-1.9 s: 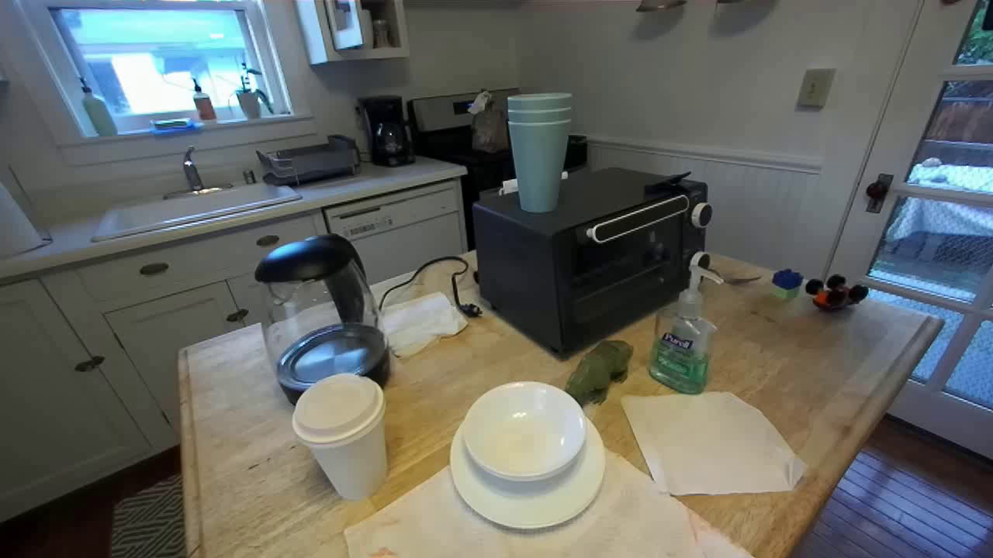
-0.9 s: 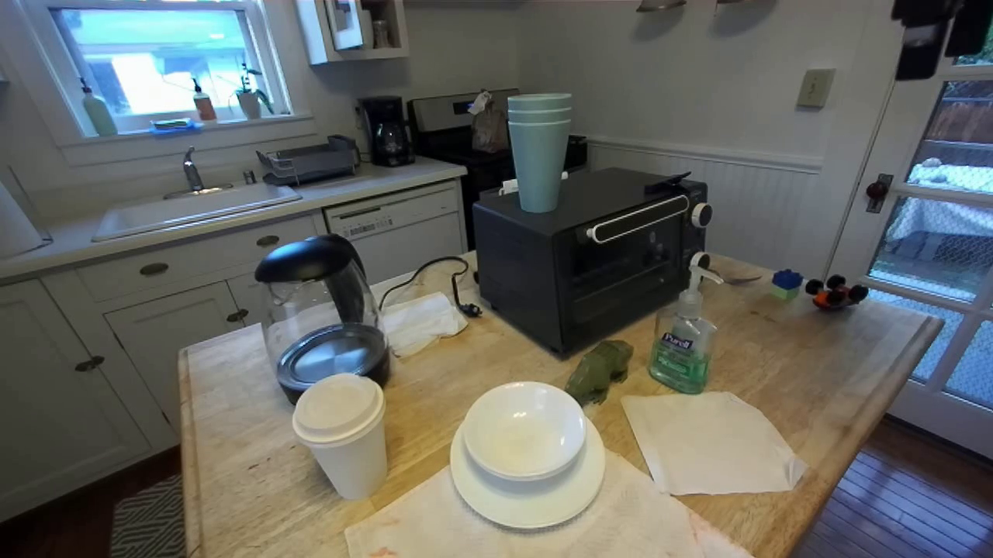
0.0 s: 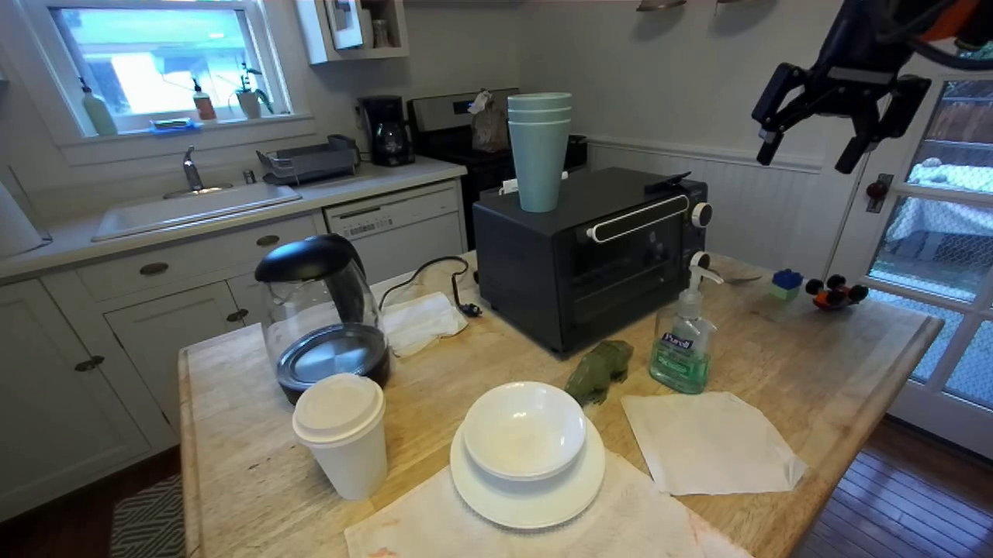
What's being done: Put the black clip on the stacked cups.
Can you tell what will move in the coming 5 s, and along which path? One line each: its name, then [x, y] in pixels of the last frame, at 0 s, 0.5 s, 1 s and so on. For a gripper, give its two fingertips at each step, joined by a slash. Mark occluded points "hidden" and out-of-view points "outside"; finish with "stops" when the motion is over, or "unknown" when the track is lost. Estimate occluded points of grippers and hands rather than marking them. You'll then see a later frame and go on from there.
gripper: [839, 170]/[765, 164] [826, 177]/[756, 162] [826, 179]/[756, 164] [806, 200]/[741, 174] [762, 206]/[718, 164] [753, 204]/[712, 160] [732, 184]/[695, 137] [736, 186]/[706, 139] [724, 187]/[697, 138] [728, 201]/[702, 152] [733, 220]/[706, 173]

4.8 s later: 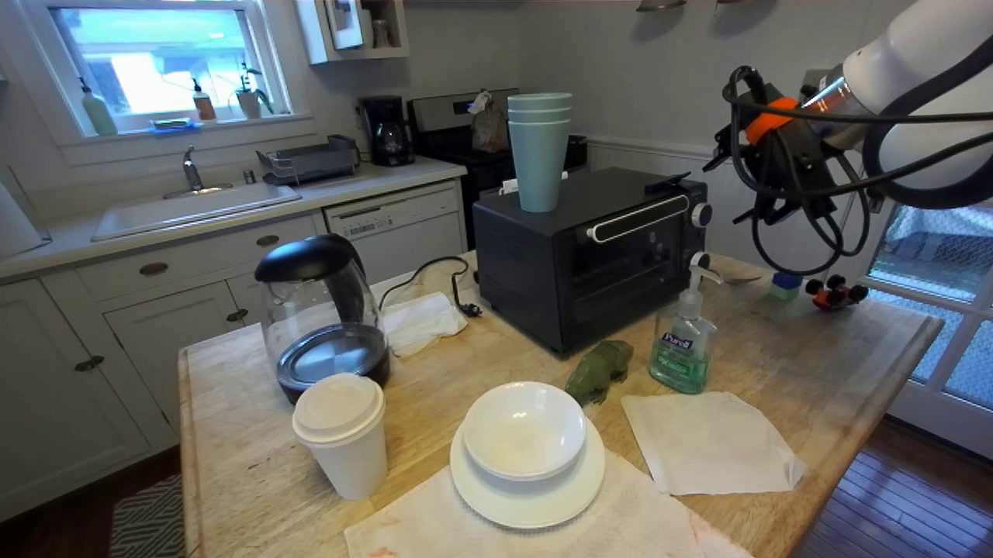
gripper: [733, 219]/[706, 171] [727, 221]/[699, 173] [717, 209]/[691, 160] [703, 215]/[679, 167] [692, 215]/[673, 173] [692, 215]/[672, 168] [694, 215]/[674, 168] [694, 212]/[673, 165] [691, 208]/[673, 168] stops

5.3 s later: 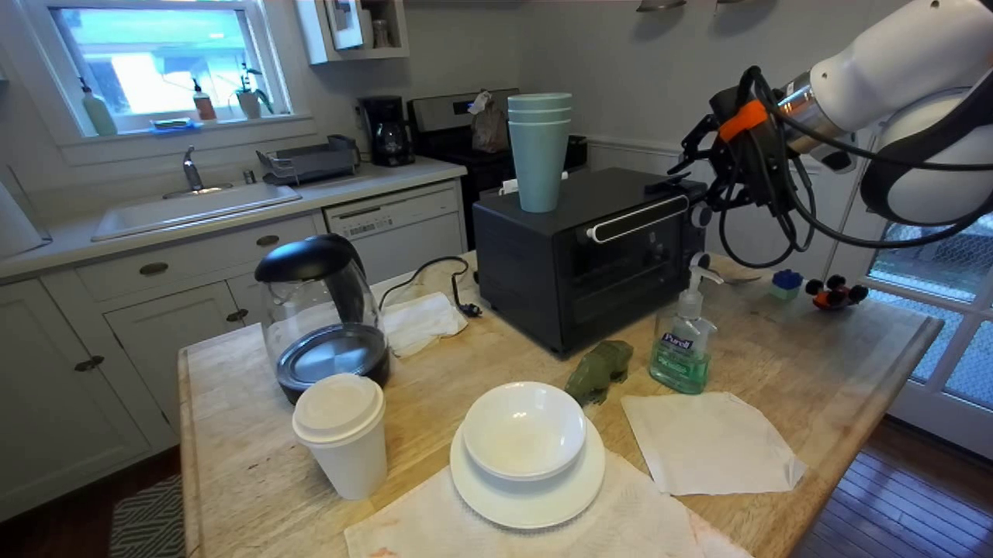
black clip: [667, 183] [667, 183] [667, 183] [661, 177] [657, 173] [655, 172] [652, 167] [649, 146] [646, 134] [641, 109] [638, 79]
gripper: [684, 207]/[670, 175] [682, 205]/[670, 178] [680, 203]/[669, 179] [675, 193]/[668, 175] [671, 178]/[668, 169] [669, 173]/[667, 167] [667, 169]/[664, 163] [663, 142]/[660, 136] [661, 140]/[658, 133] [659, 110]/[655, 104] [658, 73]/[654, 67]

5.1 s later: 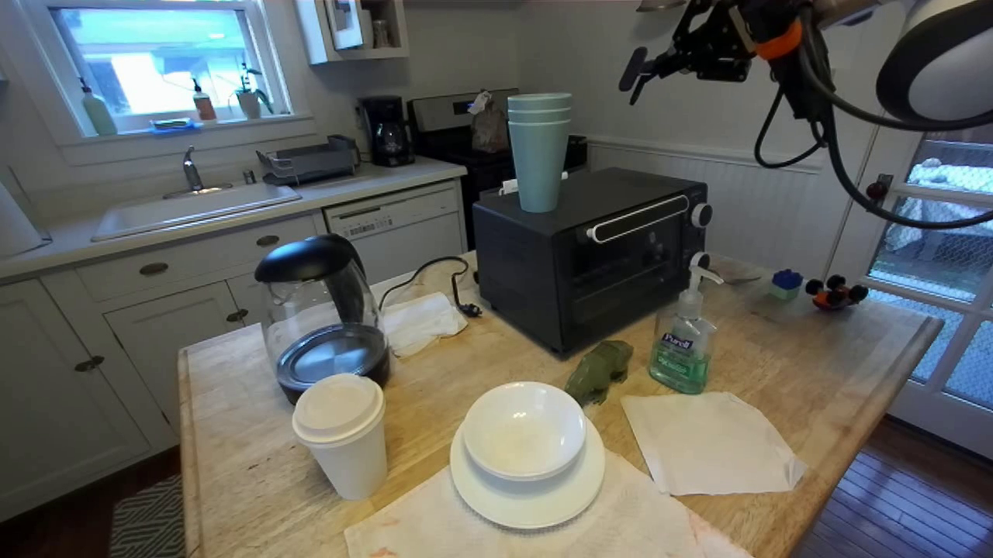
black clip: [638, 73] [633, 55] [622, 46] [609, 36] [600, 31] [597, 38] [587, 51] stops
gripper: [659, 72]/[654, 66] [655, 57]/[651, 51] [642, 20]/[638, 14] [627, 22]/[622, 16] [624, 30]/[619, 25] [623, 32]/[618, 28] [613, 46]/[607, 43] [602, 46]/[596, 43] [609, 45]/[603, 42] [604, 52]/[598, 50] [603, 50]/[596, 47]

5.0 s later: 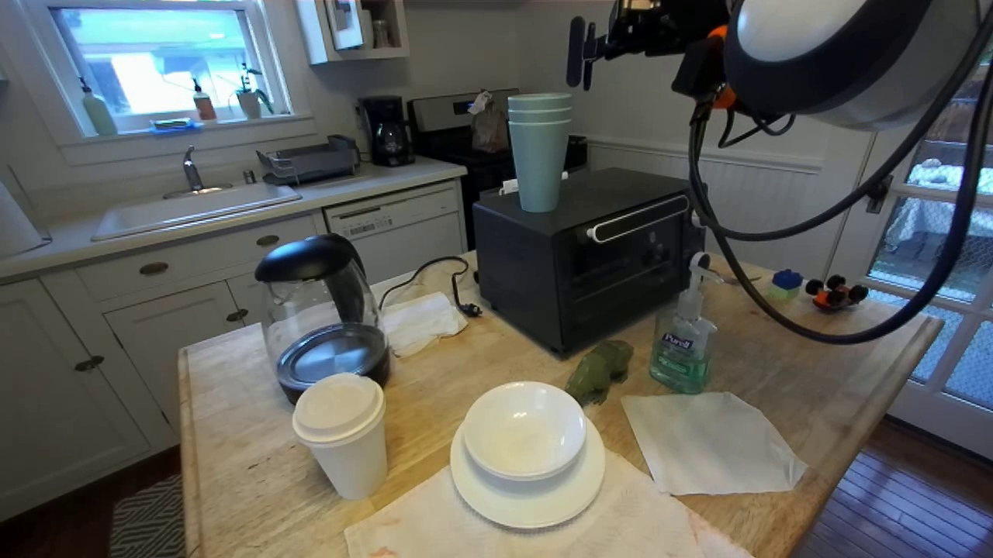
black clip: [580, 53] [579, 56] [577, 58] [575, 63] [573, 69] [572, 75] [567, 76] stops
gripper: [603, 50]/[596, 47] [601, 57]/[595, 54] [597, 56]/[590, 54] [594, 61]/[587, 58] [588, 69]/[581, 67] [587, 76]/[580, 73] [603, 80]/[569, 69] [616, 80]/[563, 62] [598, 58]/[545, 36] [605, 1]/outside [666, 18]/outside

